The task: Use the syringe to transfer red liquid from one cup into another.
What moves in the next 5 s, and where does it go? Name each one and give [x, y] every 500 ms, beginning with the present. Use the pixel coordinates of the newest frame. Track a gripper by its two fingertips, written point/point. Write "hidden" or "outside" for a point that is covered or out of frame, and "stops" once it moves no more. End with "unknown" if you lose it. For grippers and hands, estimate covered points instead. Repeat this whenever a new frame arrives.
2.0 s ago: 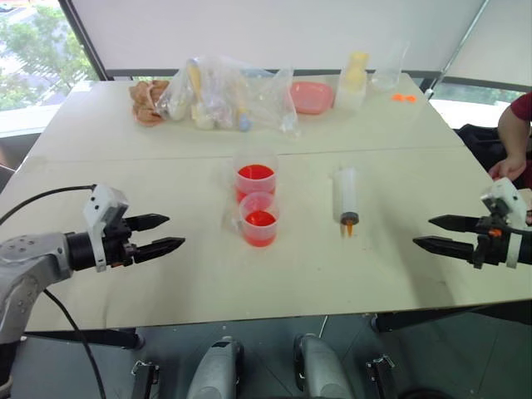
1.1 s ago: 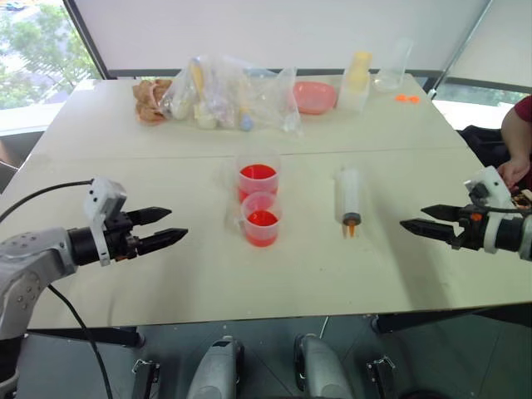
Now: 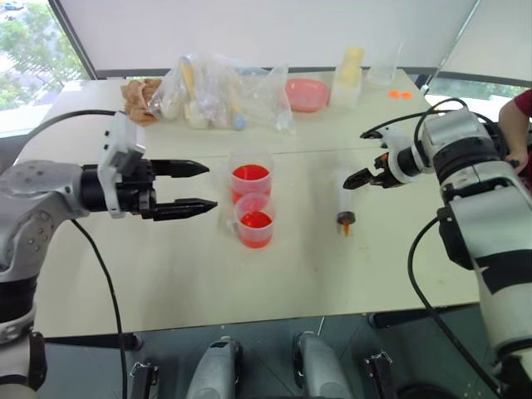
clear syringe with orange tip: [349, 195] [348, 196] [341, 191] [304, 104] [259, 70] [247, 100] [248, 111] [241, 117] [241, 120] [245, 129] [246, 132]
left gripper: [209, 170]/[218, 204] [198, 173]/[212, 204] [194, 166]/[210, 195] [182, 118]/[199, 145] [185, 51]/[207, 84] [208, 35]/[229, 72] [216, 31]/[237, 68] [224, 31]/[244, 71] [217, 32]/[237, 72] [232, 44]/[245, 84] [247, 78]/[245, 87]
right gripper: [347, 180]/[343, 187] [334, 177]/[329, 184] [331, 173]/[324, 181] [306, 77]/[283, 89] [273, 40]/[238, 47] [259, 77]/[230, 84] [257, 89]/[230, 95] [250, 94]/[223, 101] [250, 98]/[222, 105] [254, 110]/[228, 117] [255, 114]/[230, 121]

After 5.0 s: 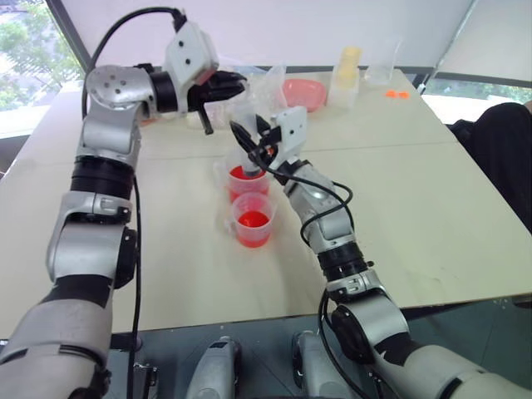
clear syringe with orange tip: [246, 132] [246, 130] [243, 128] [238, 128] [246, 100] [250, 108] [253, 125] [255, 122] [255, 128] [255, 134] [254, 138]
left gripper: [247, 78]/[245, 87] [247, 72]/[244, 81] [238, 62]/[239, 78] [210, 40]/[229, 83] [176, 76]/[199, 101] [180, 80]/[205, 105] [224, 36]/[248, 75] [229, 33]/[250, 73] [238, 46]/[251, 75] [248, 59]/[251, 76] [254, 67]/[252, 78]
right gripper: [255, 114]/[230, 121] [255, 115]/[231, 121] [253, 118]/[230, 125] [247, 116]/[223, 125] [257, 85]/[229, 92] [266, 100]/[231, 102] [266, 113]/[234, 116] [269, 111]/[236, 115] [267, 118]/[236, 122] [266, 125]/[237, 129] [265, 128]/[236, 134]

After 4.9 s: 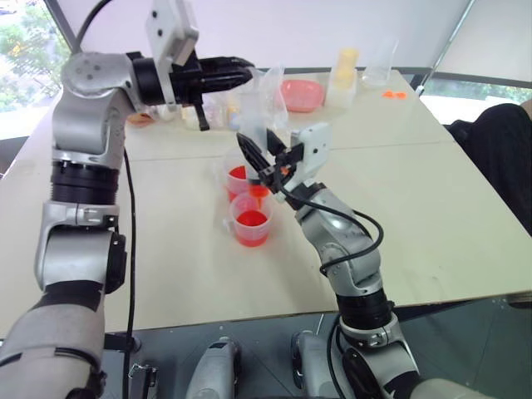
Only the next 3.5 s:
clear syringe with orange tip: [254, 137] [252, 144] [251, 150] [254, 137] [318, 104] [337, 177] [338, 192] [331, 197]
left gripper: [254, 65]/[253, 76] [251, 78]/[250, 88] [248, 91]/[247, 101] [254, 83]/[260, 113] [222, 119]/[233, 145] [242, 155]/[253, 184] [240, 173]/[253, 199] [235, 177]/[248, 202]
right gripper: [265, 127]/[237, 133] [262, 129]/[234, 137] [259, 132]/[231, 141] [264, 114]/[234, 125] [332, 78]/[303, 79] [328, 160]/[321, 165] [332, 176]/[325, 181] [341, 168]/[334, 172]

